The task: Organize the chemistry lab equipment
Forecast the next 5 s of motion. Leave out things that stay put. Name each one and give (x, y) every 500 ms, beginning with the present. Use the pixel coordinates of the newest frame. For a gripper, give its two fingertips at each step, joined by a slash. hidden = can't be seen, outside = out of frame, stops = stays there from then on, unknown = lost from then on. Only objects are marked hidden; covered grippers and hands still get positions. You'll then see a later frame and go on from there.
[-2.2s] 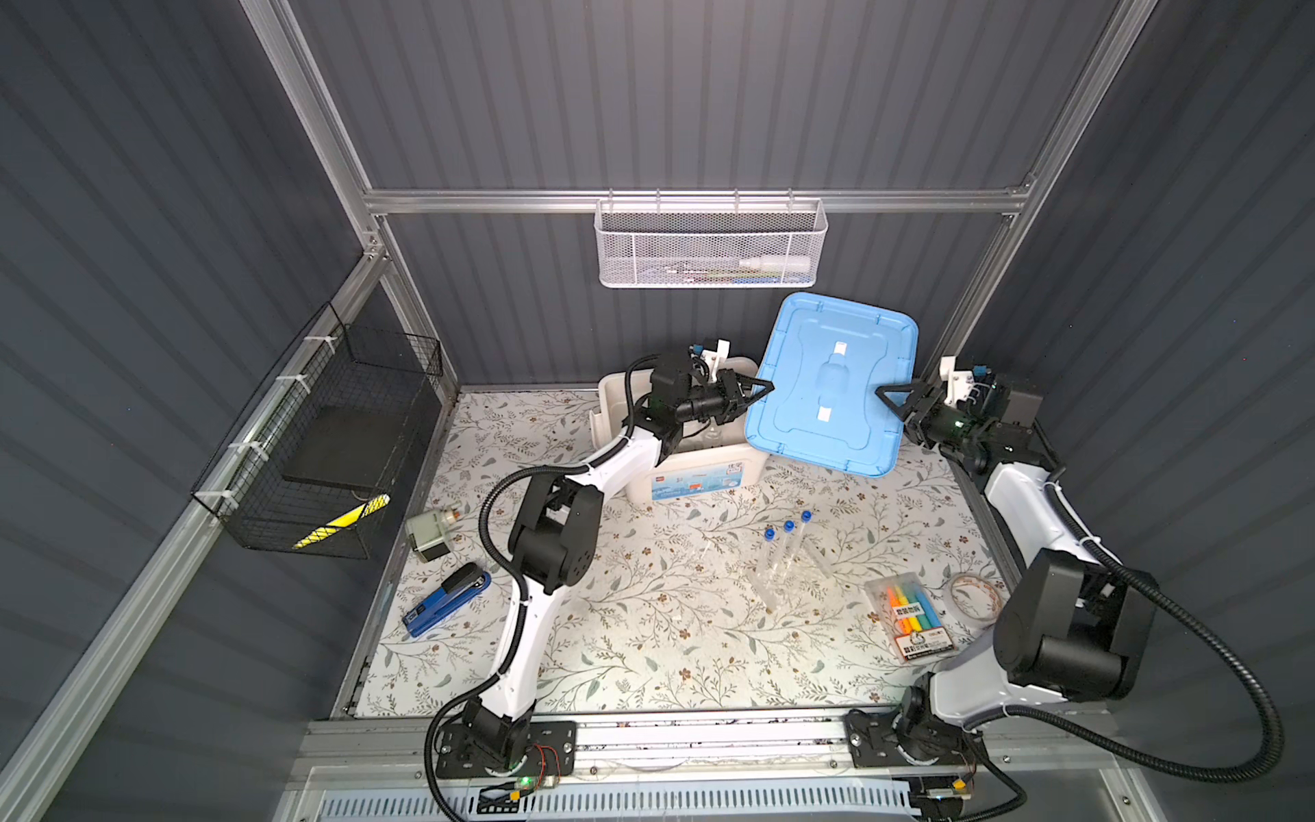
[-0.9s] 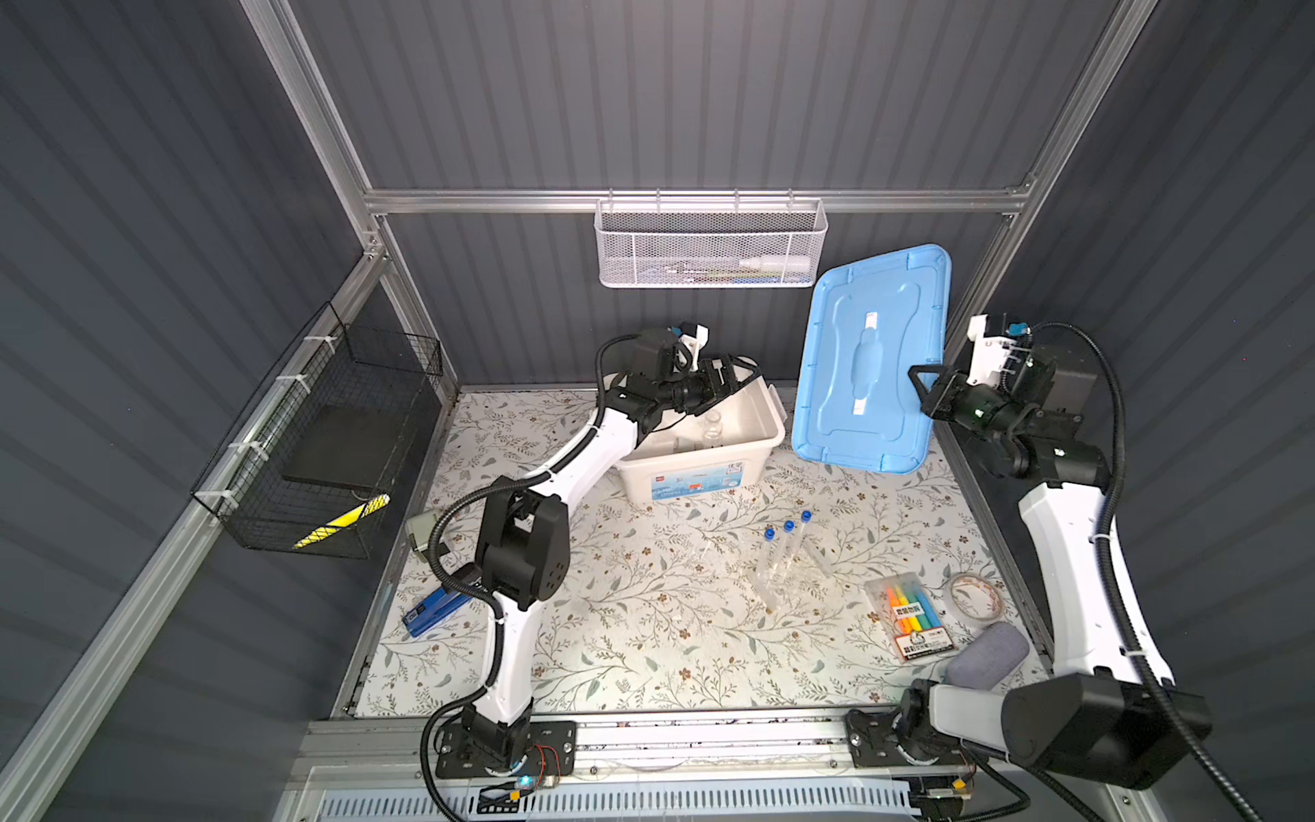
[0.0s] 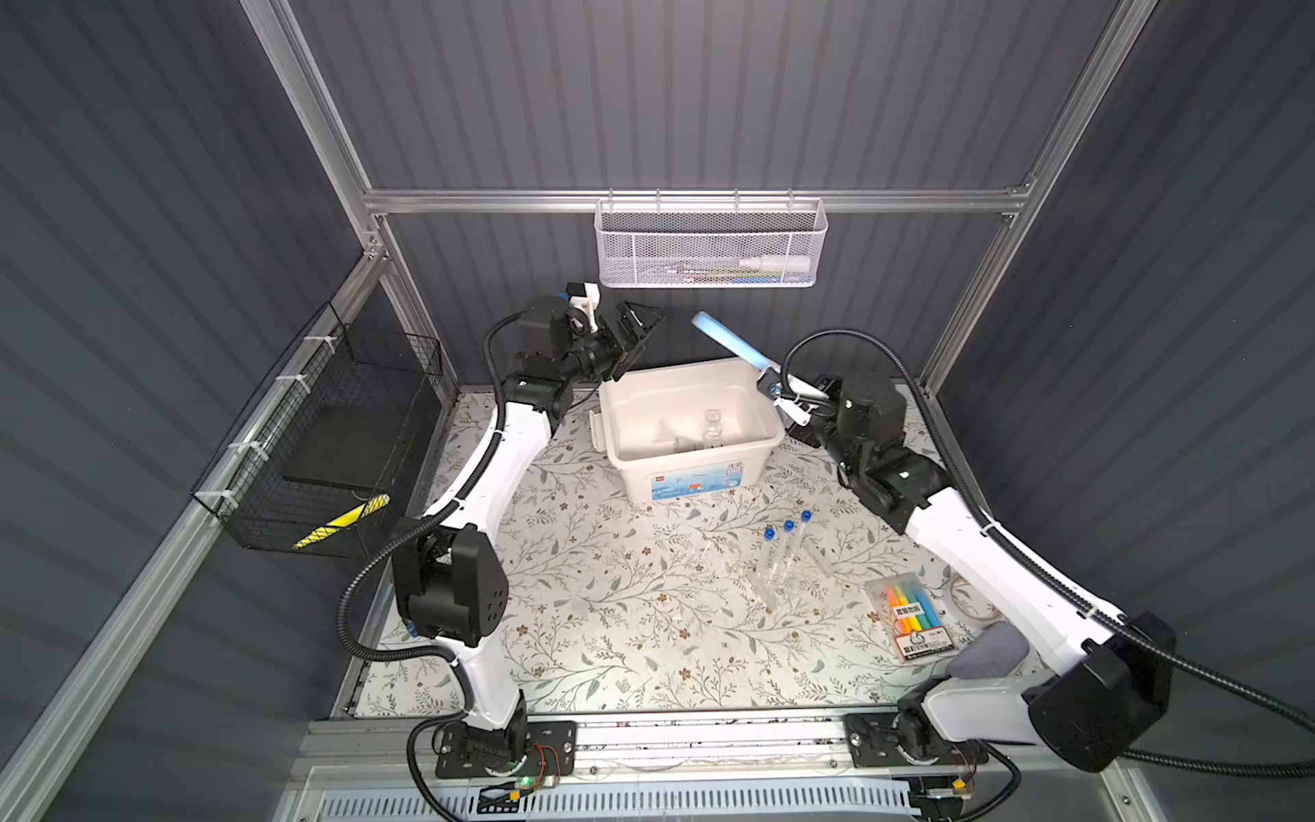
blue plastic lid: (746, 353) (723, 370) (719, 378) (715, 387) (711, 390) (709, 401) (703, 401) (695, 399) (691, 397) (679, 391) (675, 390)
robot's left gripper: (643, 343)/(663, 312) (642, 371)/(652, 337) (645, 378)/(652, 350) (649, 384)/(653, 365) (641, 385)/(643, 377) (636, 396)/(638, 390) (632, 396)/(633, 390) (626, 392)/(627, 387) (622, 393)/(622, 388) (612, 391)/(612, 386) (604, 393)/(605, 388)
robot's right gripper: (793, 381)/(797, 375) (749, 392)/(752, 387) (730, 402)/(733, 397) (723, 411)/(725, 406) (709, 427)/(713, 417) (705, 446)/(712, 422) (703, 453)/(717, 416) (719, 456)/(735, 418) (727, 458)/(749, 419) (739, 450)/(765, 415) (758, 420)/(792, 395)

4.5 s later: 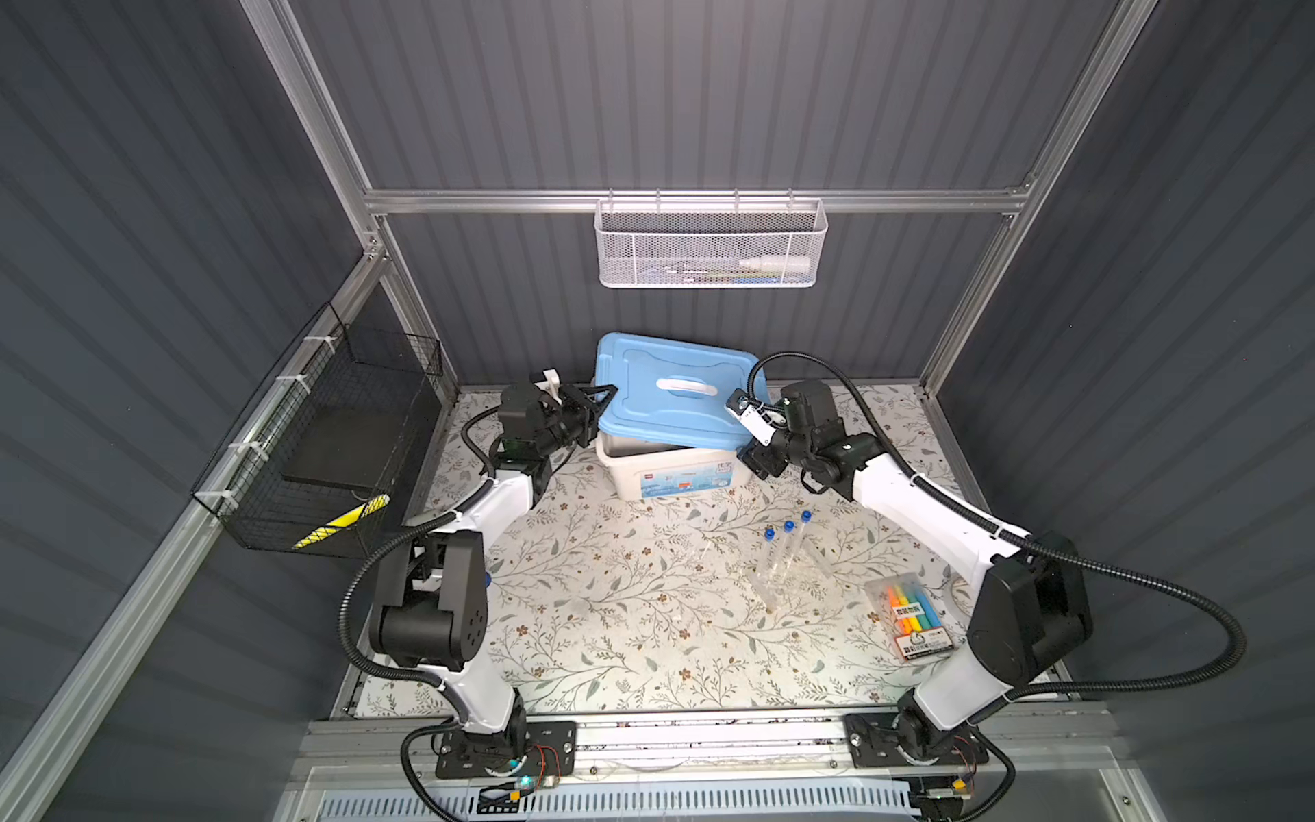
blue plastic lid: (678, 390) (674, 390) (675, 392) (675, 394) (674, 399) (674, 405) (674, 407) (675, 407) (683, 406) (705, 406) (711, 411)
white storage box: (678, 432) (674, 430) (674, 429) (674, 429) (674, 429) (674, 429) (674, 429) (675, 429) (683, 429) (703, 431) (711, 434)
robot's left gripper: (611, 392)/(612, 387) (604, 393)/(604, 388) (605, 395)/(605, 390) (603, 399)/(604, 394) (598, 417)/(601, 407) (589, 431)/(597, 415) (577, 437)/(593, 416) (579, 427)/(599, 407) (601, 433)/(617, 419) (623, 427)/(639, 415) (601, 427)/(635, 402)
robot's right gripper: (739, 449)/(766, 415) (760, 418)/(793, 395) (767, 410)/(793, 408) (756, 424)/(775, 429) (752, 426)/(768, 433) (748, 423)/(763, 429) (746, 428)/(764, 434) (746, 424)/(765, 430) (749, 430)/(767, 436) (768, 440)/(788, 448) (786, 425)/(815, 438)

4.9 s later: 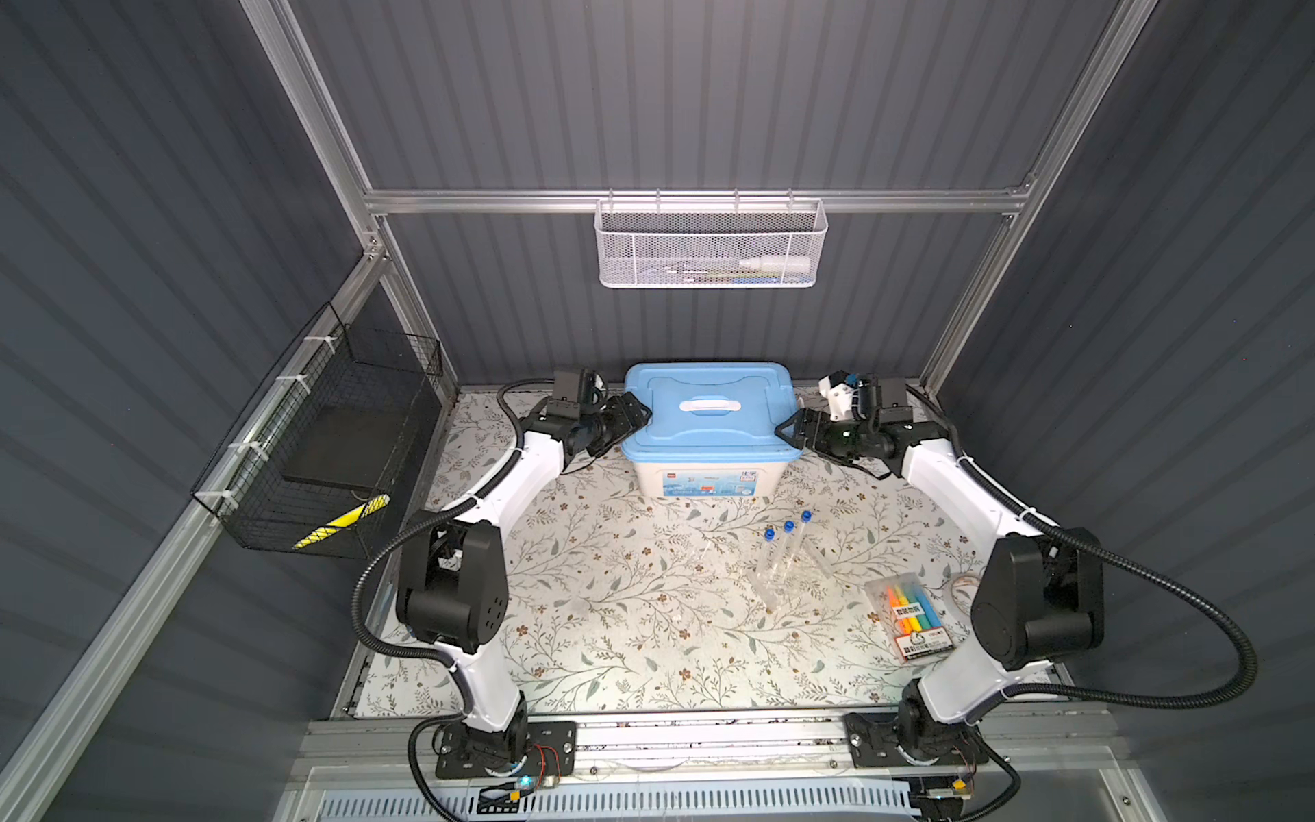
robot's left gripper: (618, 432)/(646, 412) (583, 415)/(614, 389) (609, 408)/(628, 380) (611, 402)/(627, 373) (612, 406)/(627, 376) (618, 407)/(633, 377) (623, 408)/(640, 380) (606, 409)/(626, 380) (596, 413)/(616, 384) (606, 417)/(622, 387) (617, 414)/(630, 385)
robot's right gripper: (777, 431)/(805, 442) (792, 413)/(818, 428) (786, 405)/(805, 422) (787, 400)/(804, 418) (785, 394)/(801, 412) stops

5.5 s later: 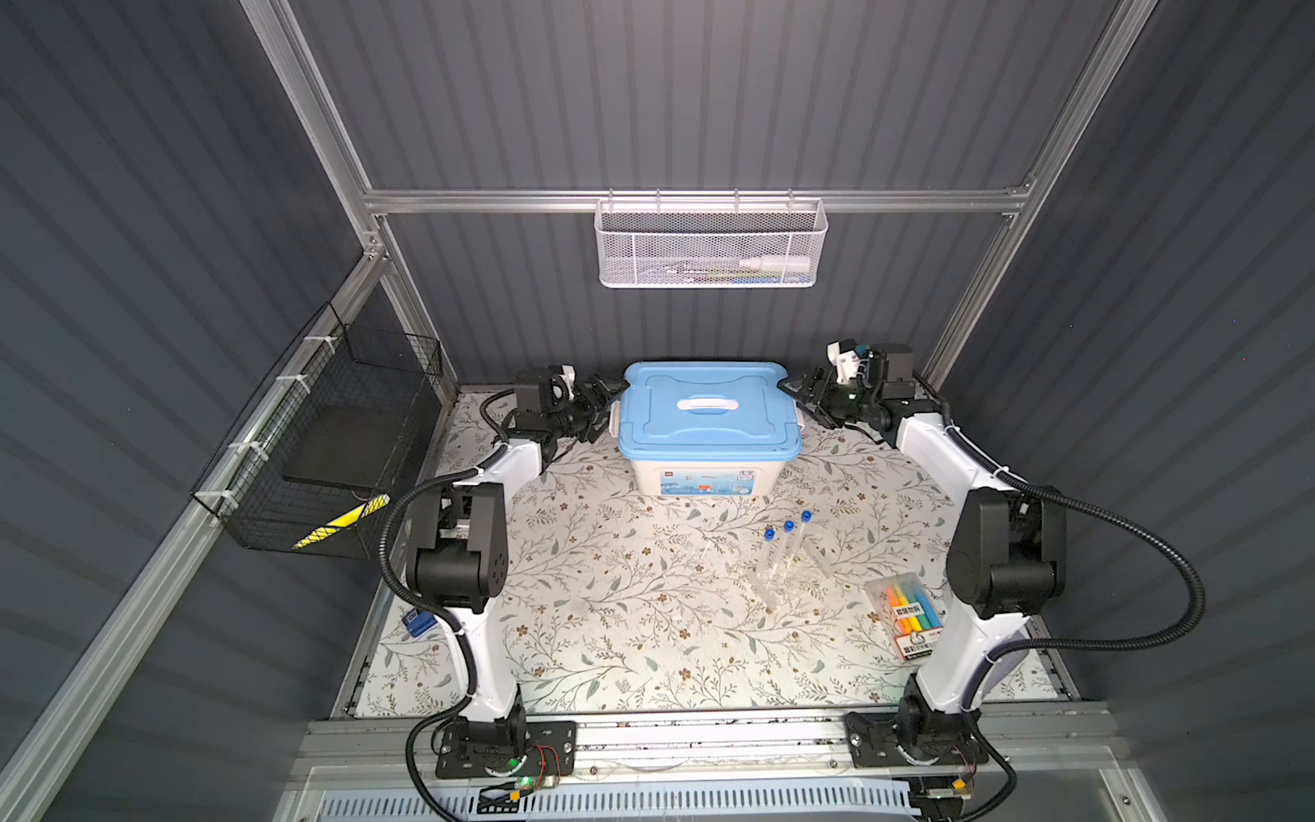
robot's left gripper: (616, 412)/(629, 383) (618, 409)/(631, 381) (623, 408)/(638, 380) (622, 403)/(638, 376) (632, 395)/(649, 368) (642, 396)/(658, 370) (621, 391)/(639, 365) (619, 400)/(640, 375) (624, 398)/(644, 373) stops

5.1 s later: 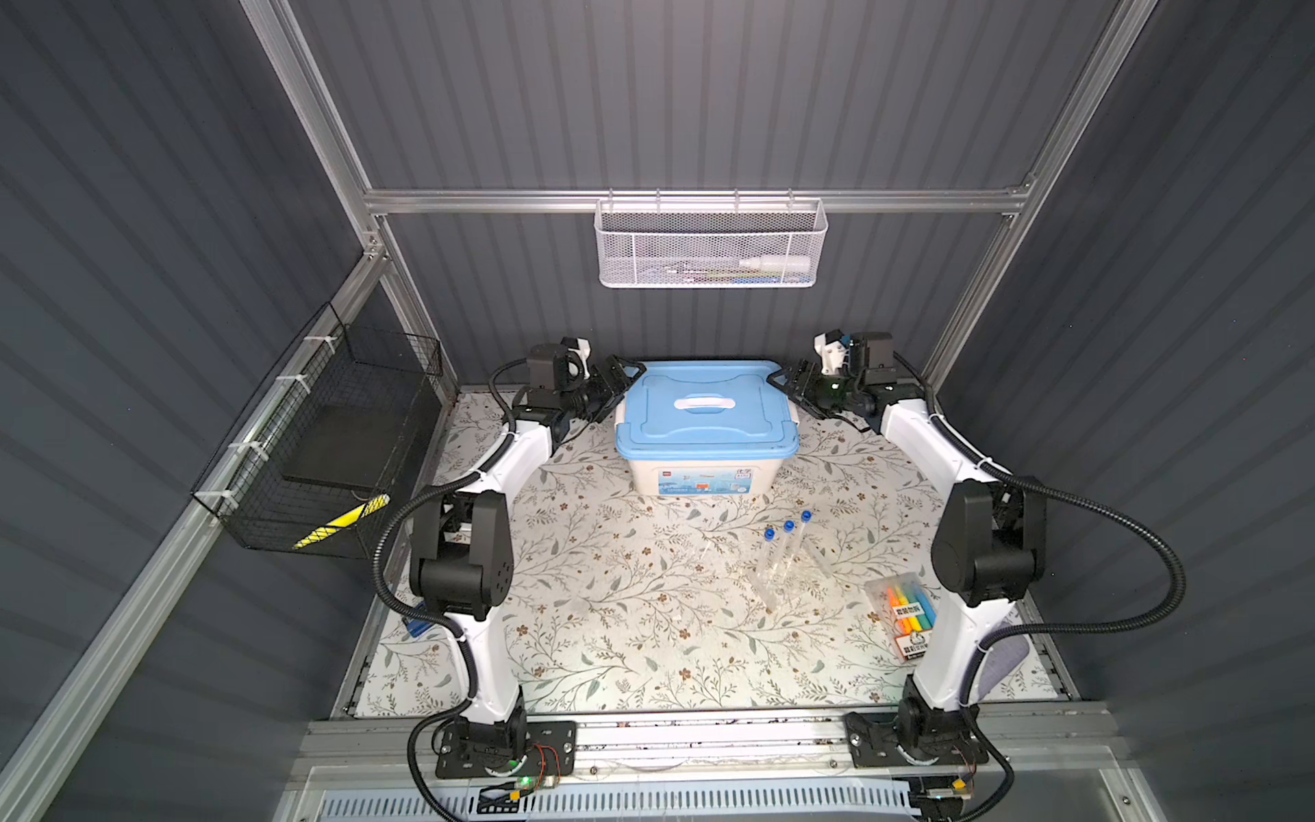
robot's left gripper: (626, 392)/(646, 368) (623, 390)/(643, 365) (622, 390)/(644, 365) (619, 395)/(646, 370) (564, 409)/(605, 388) (520, 459)/(568, 441) (508, 467)/(558, 452) (505, 472)/(554, 458) (503, 477)/(552, 464) (507, 500)/(556, 495) (503, 510)/(551, 504)
robot's right gripper: (765, 381)/(784, 396) (758, 381)/(777, 395) (758, 381)/(780, 398) (783, 390)/(807, 409) (839, 418)/(874, 433) (879, 448)/(924, 461) (886, 477)/(934, 488) (879, 487)/(925, 497) (862, 489)/(909, 496) stops

